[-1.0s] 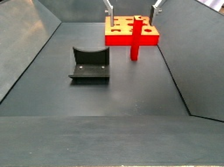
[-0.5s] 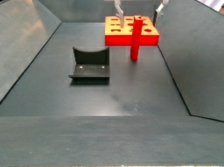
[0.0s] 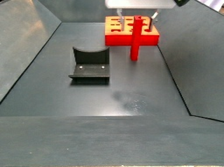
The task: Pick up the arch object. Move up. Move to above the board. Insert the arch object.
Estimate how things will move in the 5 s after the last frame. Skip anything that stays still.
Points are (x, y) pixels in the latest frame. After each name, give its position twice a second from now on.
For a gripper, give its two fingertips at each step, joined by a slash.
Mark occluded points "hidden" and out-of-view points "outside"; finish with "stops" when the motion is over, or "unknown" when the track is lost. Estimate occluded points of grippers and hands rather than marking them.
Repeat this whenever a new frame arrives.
red arch peg: (136, 38) (136, 38) (134, 38) (134, 37) (139, 27) (145, 18) (144, 9) (141, 3) hidden hidden hidden
gripper: (124, 30)/(148, 30) (130, 31)/(141, 31) (128, 29)/(139, 29) (128, 27)/(139, 26) (130, 13)/(142, 14) outside outside outside outside outside outside

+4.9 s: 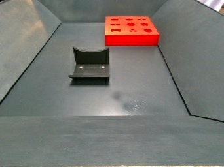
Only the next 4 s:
red arch peg: hidden (129, 1) (129, 3) (123, 7) (117, 10) (114, 14) (117, 15) (116, 17) (115, 20)
gripper: outside outside outside outside outside outside/(114, 0) outside/(117, 1) (113, 2)/(114, 5) (114, 12)/(114, 15)

